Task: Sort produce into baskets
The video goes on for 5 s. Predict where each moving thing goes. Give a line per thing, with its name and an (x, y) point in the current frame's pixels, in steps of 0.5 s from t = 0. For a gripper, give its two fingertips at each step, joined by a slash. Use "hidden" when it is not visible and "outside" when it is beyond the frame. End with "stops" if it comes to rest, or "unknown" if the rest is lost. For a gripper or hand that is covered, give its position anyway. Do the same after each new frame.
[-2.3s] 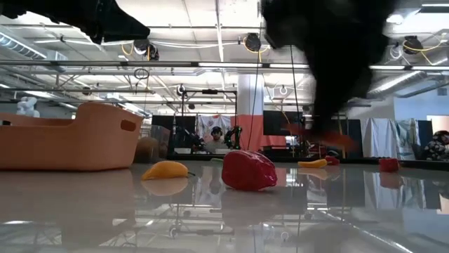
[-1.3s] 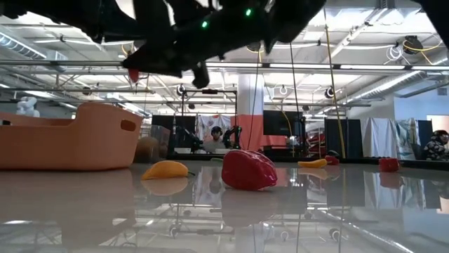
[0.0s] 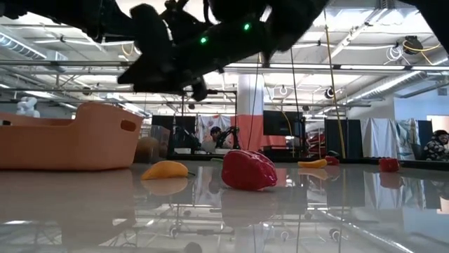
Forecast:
plump yellow pepper: (166, 170) (166, 170) (166, 170) (166, 170) (164, 171) (156, 171) (152, 164) (142, 124) (104, 62) (89, 61) (74, 61)
robot's right gripper: (122, 80)/(133, 87) (208, 90)/(214, 97) (268, 99)/(272, 105) (226, 104)/(222, 106) (178, 154)/(174, 151) (161, 175)/(158, 169) (162, 175)/(162, 173) (156, 129)/(156, 129) (108, 54)/(109, 54) (97, 32)/(97, 33) (72, 52)/(73, 53)

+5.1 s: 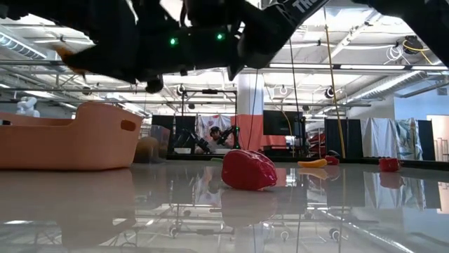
slim yellow pepper: (313, 164) (313, 164) (313, 164) (313, 164) (313, 164) (313, 164) (282, 144) (205, 94) (130, 72) hidden hidden
robot's right gripper: (73, 61)/(74, 61) (89, 86)/(99, 91) (185, 94)/(190, 98) (303, 123)/(298, 124) (322, 159)/(320, 157) (318, 166)/(317, 165) (315, 164)/(316, 164) (225, 115)/(226, 115) (128, 59)/(128, 59) (93, 86)/(98, 89) (109, 89)/(116, 94)

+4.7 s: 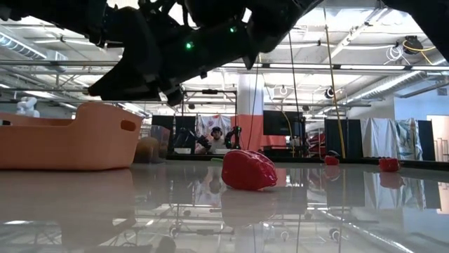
small red chili pepper: hidden hidden hidden hidden hidden hidden hidden (201, 110) (136, 71) hidden hidden
robot's right gripper: (93, 88)/(101, 93) (129, 70)/(134, 75) (180, 68)/(183, 73) (250, 112)/(255, 111) (268, 144)/(278, 144) (264, 155)/(275, 155) (265, 171)/(275, 173) (234, 145)/(234, 146) (132, 65)/(132, 65) (101, 64)/(104, 67) (116, 75)/(127, 85)

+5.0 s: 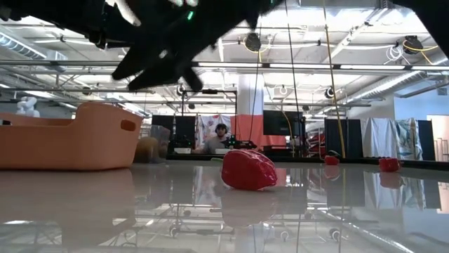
robot's left gripper: (151, 43)/(153, 41) (152, 43)/(154, 38) (205, 65)/(208, 59) (271, 120)/(286, 116) (241, 152)/(266, 152) (251, 156)/(277, 154) (249, 168)/(275, 169) (252, 169)/(263, 170) (231, 135)/(236, 136) (166, 78)/(169, 79) (122, 97)/(124, 99)
robot's right gripper: (116, 75)/(127, 85) (263, 51)/(266, 52) (342, 25)/(344, 31) (348, 31)/(349, 36) (348, 28)/(348, 33) (344, 24)/(344, 31) (344, 29)/(345, 35) (344, 29)/(345, 35) (345, 29)/(345, 36) (337, 25)/(337, 35) (340, 33)/(340, 44)

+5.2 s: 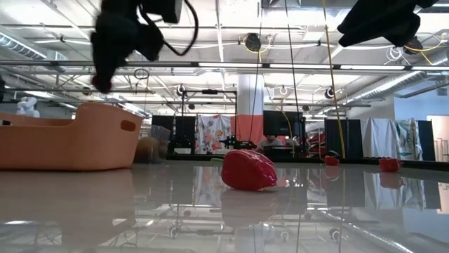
large glossy red pepper: (248, 170) (248, 170) (248, 170) (248, 170) (248, 170) (248, 170) (248, 170) (248, 170) (250, 170) (230, 108) (125, 58)
robot's left gripper: (107, 95)/(108, 94) outside outside outside outside (251, 23)/outside (280, 121)/(245, 135) (273, 165)/(233, 185) (260, 173)/(241, 183) (244, 123)/(236, 122) outside
robot's right gripper: (341, 33)/(341, 44) (353, 43)/(352, 55) (343, 49)/(341, 58) (332, 55)/(331, 63) (332, 56)/(331, 63) (339, 57)/(338, 66) stops

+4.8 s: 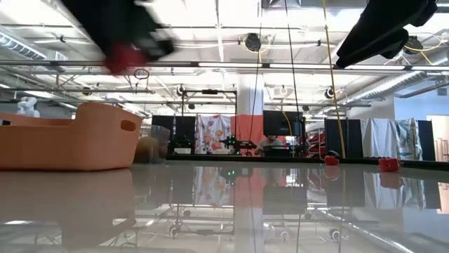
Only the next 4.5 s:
large glossy red pepper: (125, 58) hidden hidden hidden hidden hidden hidden hidden hidden (342, 4)
robot's left gripper: (145, 77)/(136, 70) outside outside outside outside outside (190, 4)/outside (186, 9)/outside (158, 6)/outside (140, 2)/outside
robot's right gripper: (339, 58)/(338, 67) (340, 58)/(338, 67) (328, 59)/(327, 67) (433, 62)/(422, 79) outside outside outside outside outside outside

